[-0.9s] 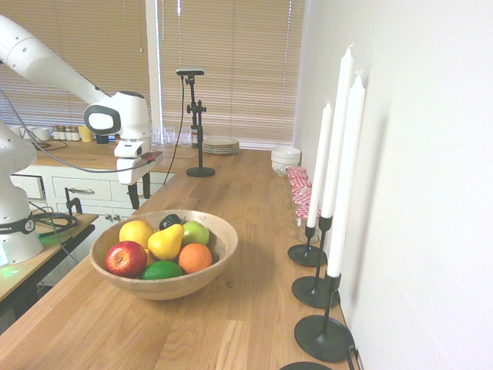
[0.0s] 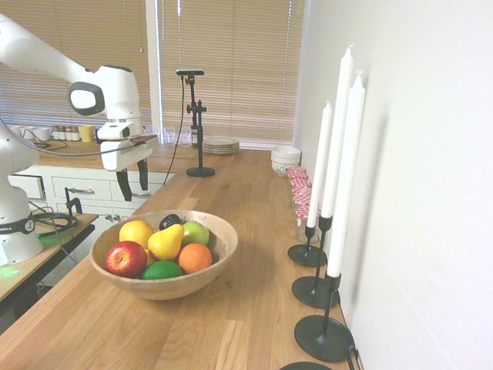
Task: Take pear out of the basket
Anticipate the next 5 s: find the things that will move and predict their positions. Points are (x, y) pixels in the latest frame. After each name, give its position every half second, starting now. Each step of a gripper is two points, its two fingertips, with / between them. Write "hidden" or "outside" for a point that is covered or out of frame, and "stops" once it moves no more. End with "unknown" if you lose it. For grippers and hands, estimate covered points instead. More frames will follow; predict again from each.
round yellow lemon: (136, 235) (136, 235) (136, 235) (136, 235) (135, 235) (134, 237) (147, 192) (160, 147) (178, 168) (195, 189) (209, 205)
robot gripper: (129, 201)/(145, 190) (118, 210)/(138, 197) (112, 221)/(135, 206) (123, 241)/(144, 224) (124, 255)/(146, 236) (127, 253)/(146, 235) (143, 204)/(158, 189) (158, 156)/(169, 143) (176, 177)/(185, 165) (193, 198)/(201, 186) (207, 214)/(214, 203)

